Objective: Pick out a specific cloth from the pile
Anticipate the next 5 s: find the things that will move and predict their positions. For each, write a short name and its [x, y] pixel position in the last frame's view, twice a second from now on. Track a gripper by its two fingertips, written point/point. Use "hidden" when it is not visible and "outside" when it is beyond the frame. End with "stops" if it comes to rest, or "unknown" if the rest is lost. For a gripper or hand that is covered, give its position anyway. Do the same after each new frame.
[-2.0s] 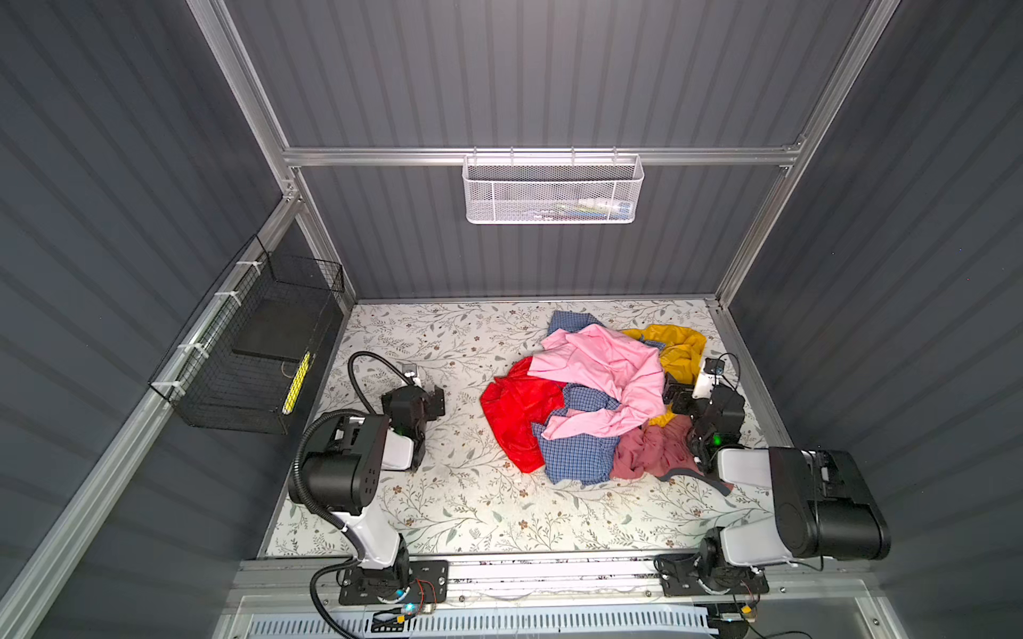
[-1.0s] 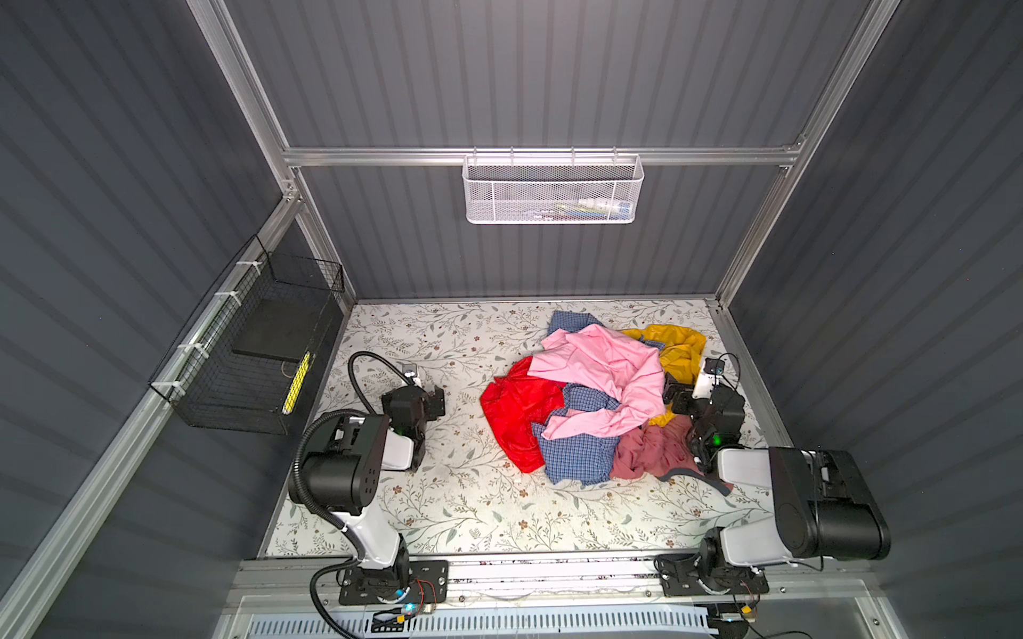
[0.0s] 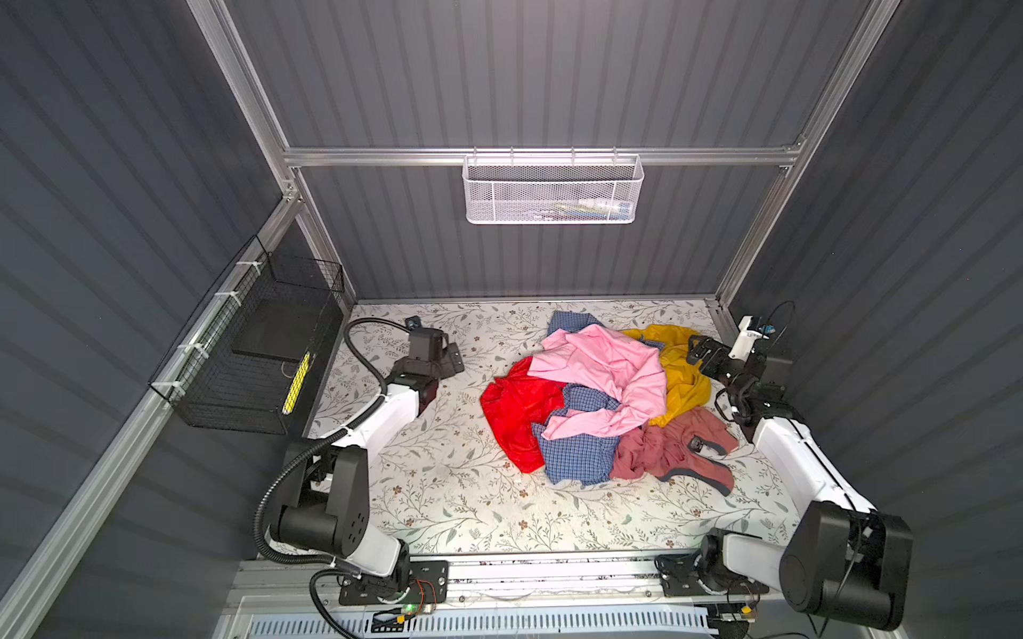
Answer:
blue checkered shirt: [579, 409] [579, 409] [579, 409] [579, 409] [579, 409] [583, 406] [590, 388] [593, 364] [588, 332] [575, 323] [558, 347]
robot's left gripper: [414, 363]/[451, 352] [487, 371]/[524, 370] [560, 371]/[591, 380] [570, 391]/[596, 399] [592, 386]/[592, 386] [610, 350]/[610, 350] [622, 296]/[622, 296] [626, 256]/[627, 256] [608, 210]/[608, 210] [566, 179]/[566, 179] [501, 225]/[501, 225]
robot's right gripper: [692, 337]/[725, 351] [673, 343]/[701, 355] [672, 347]/[701, 358] [670, 352]/[700, 362] [641, 374]/[669, 379] [635, 389]/[661, 395] stops

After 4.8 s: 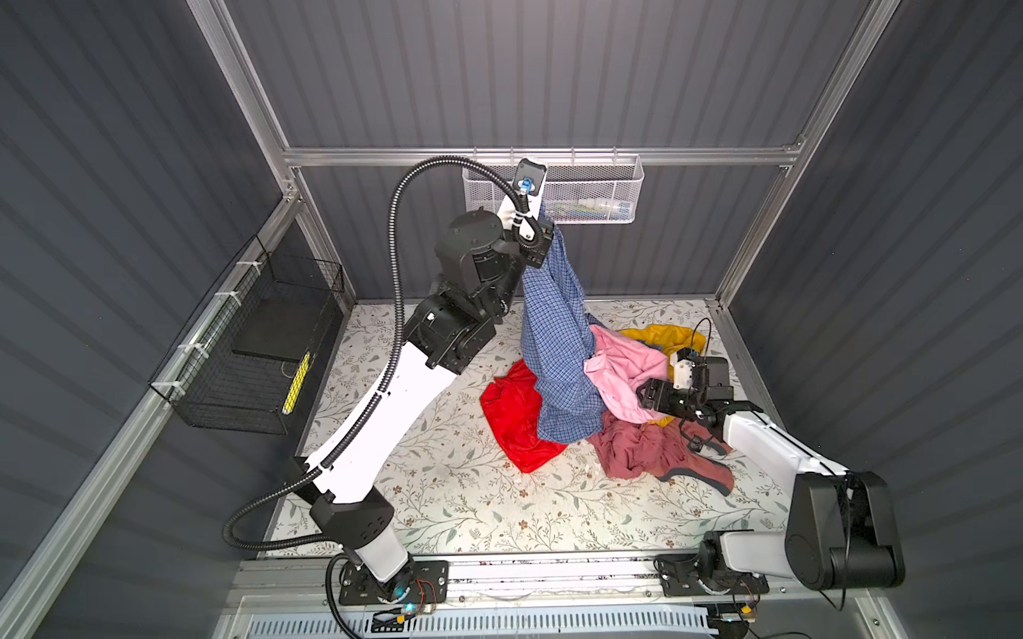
blue checkered shirt: [561, 335] [554, 364] [548, 387] [548, 387] [548, 387] [548, 387] [550, 384] [555, 371] [551, 348] [539, 322] [527, 300]
robot's left gripper: [526, 192]/[526, 192] [508, 279]/[508, 279] [510, 322]/[534, 329] [543, 326]/[572, 341] [544, 374]/[569, 388] [542, 389]/[564, 400] [569, 370]/[570, 370] [577, 315]/[577, 315] [564, 259]/[564, 259] [539, 204]/[539, 204] [514, 153]/[514, 153]

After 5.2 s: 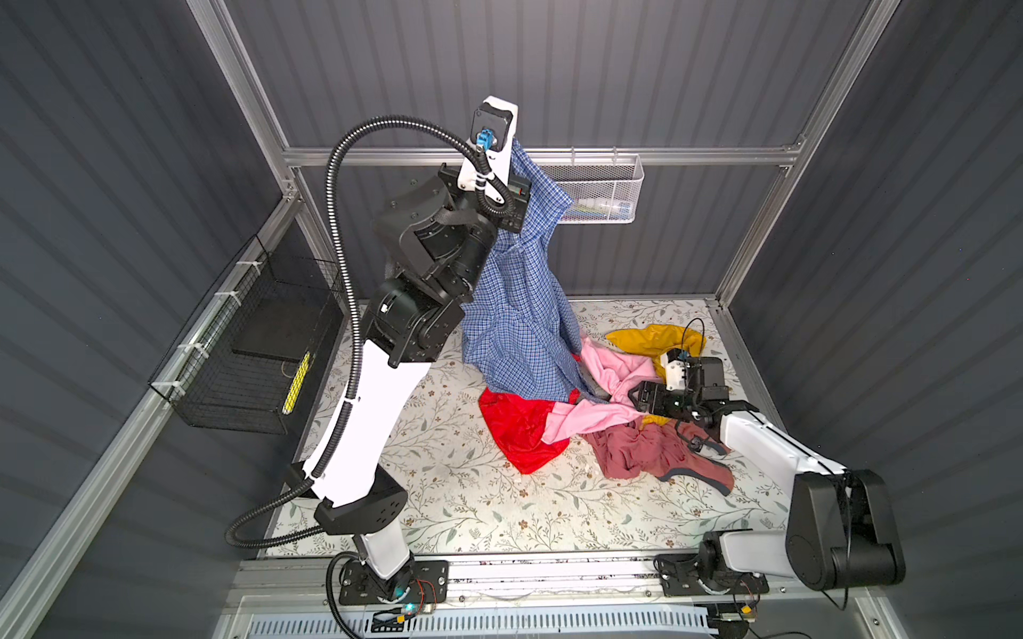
blue checkered shirt: [521, 292] [510, 267] [485, 318] [485, 353] [488, 374] [470, 390] [467, 398] [467, 400] [470, 402] [470, 398] [472, 371]
robot's left gripper: [506, 142]/[507, 142] [473, 87]/[473, 87] [457, 152]/[457, 152] [490, 243]/[490, 243] [461, 319]/[462, 319] [464, 376]/[465, 376] [495, 377]/[520, 378] [505, 401]/[531, 404] [493, 418]/[515, 422] [502, 406]/[503, 406] [474, 334]/[475, 334]

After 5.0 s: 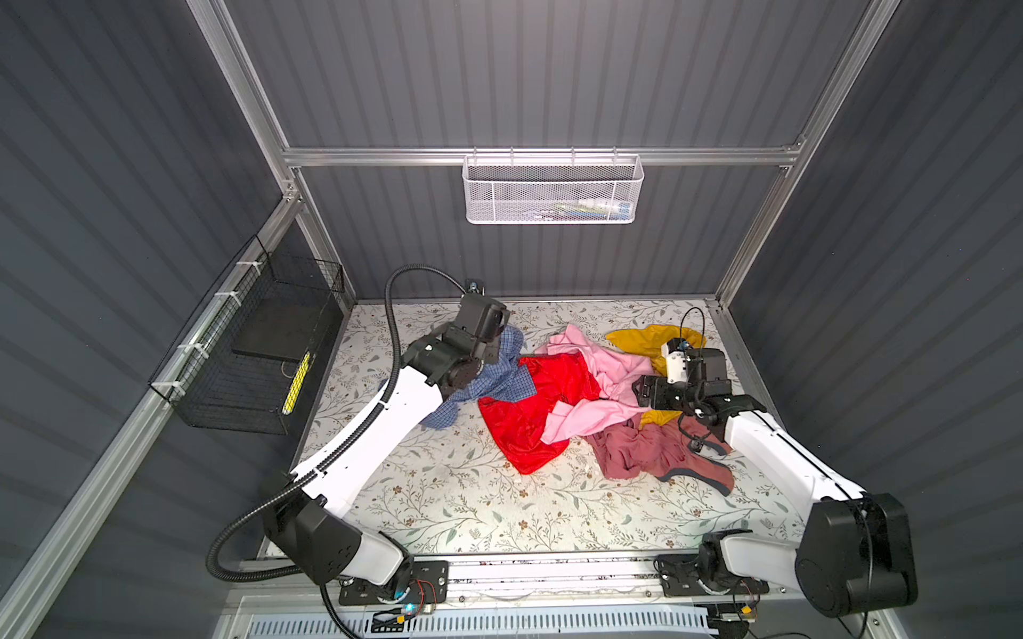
blue checkered shirt: [472, 371] [458, 325] [430, 295] [400, 310] [409, 337] [414, 350] [417, 356] [417, 360] stops
robot's left gripper: [474, 334]/[475, 334] [432, 236]/[433, 236] [401, 197]/[403, 197] [356, 224]/[358, 225] [378, 249]/[379, 250] [412, 277]/[413, 278] [406, 319]/[407, 319] [403, 368]/[404, 368] [380, 391]/[401, 384] [357, 361]/[397, 354] [367, 383]/[406, 379]

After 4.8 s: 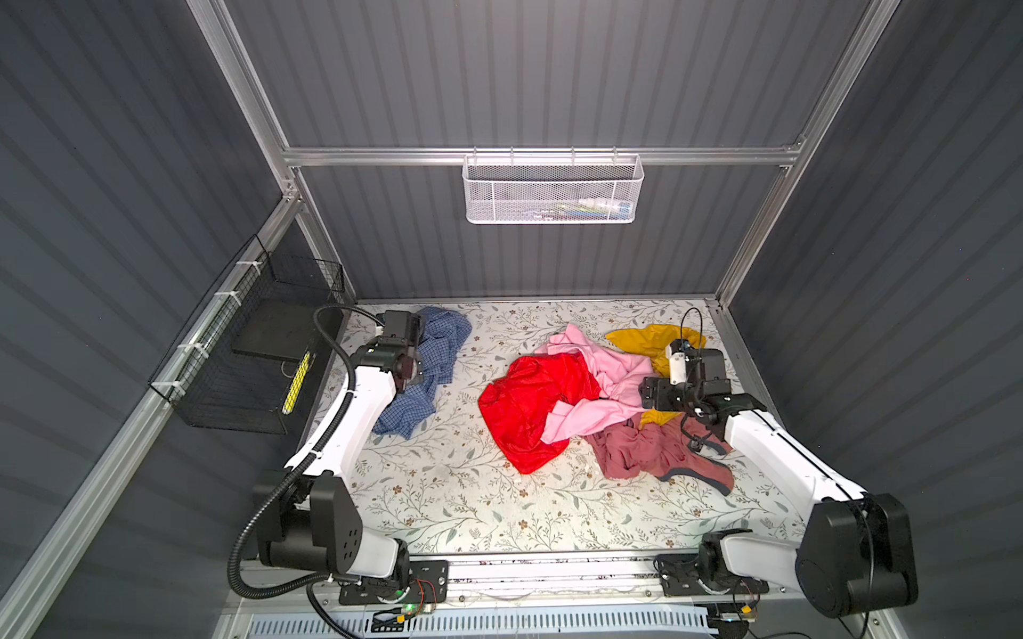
blue checkered shirt: [416, 367] [414, 367] [409, 372] [413, 372] [410, 357] [414, 347] stops
robot's left gripper: [363, 375]/[403, 370] [382, 339]/[422, 339] [426, 359]/[460, 366] [445, 367]/[448, 368] [435, 356]/[438, 358] [443, 349]/[445, 352] [435, 340]/[453, 356] [420, 329]/[449, 347] [399, 344]/[439, 351] [386, 396]/[426, 390] [397, 398]/[435, 396]
robot's right gripper: [640, 387]/[675, 388] [642, 384]/[678, 383] [643, 376]/[681, 376] [644, 375]/[683, 373] [645, 379]/[684, 378] [646, 372]/[685, 372] [644, 372]/[683, 372] [649, 369]/[689, 367] [657, 394]/[698, 391] [673, 391]/[714, 396] [665, 382]/[703, 384]

